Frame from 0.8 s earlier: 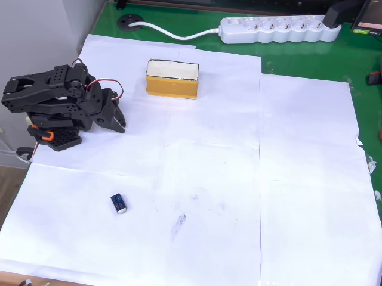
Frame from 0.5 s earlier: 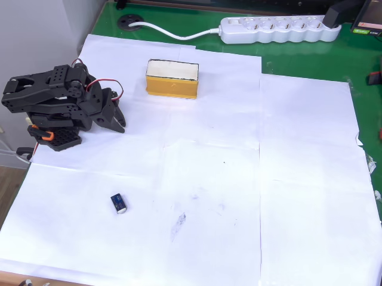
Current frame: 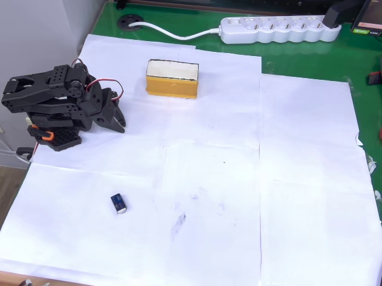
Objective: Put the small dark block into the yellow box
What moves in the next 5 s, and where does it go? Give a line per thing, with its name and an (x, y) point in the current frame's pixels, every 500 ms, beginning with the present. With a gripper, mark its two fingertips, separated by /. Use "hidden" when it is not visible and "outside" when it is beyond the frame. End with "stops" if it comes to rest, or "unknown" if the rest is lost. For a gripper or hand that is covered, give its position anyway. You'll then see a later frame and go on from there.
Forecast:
small dark block: (119, 204) (119, 204) (119, 204) (119, 204) (119, 204) (119, 204) (119, 204) (118, 203) (116, 197) (118, 182) (140, 131)
black robot gripper: (124, 132)/(125, 126) (122, 129)/(124, 123) (125, 136)/(137, 126) (115, 165)/(136, 147) (101, 201)/(125, 181) (102, 209)/(124, 191) (106, 211)/(126, 195) (110, 211)/(126, 197) (110, 204)/(123, 194) (115, 188)/(124, 182) (138, 137)/(145, 130)

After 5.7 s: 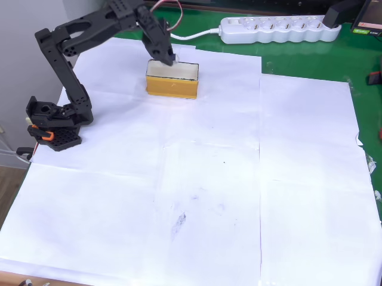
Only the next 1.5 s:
black robot gripper: (171, 66)/(174, 58) (174, 72)/(175, 63) (175, 72)/(172, 56) (183, 69)/(175, 52)

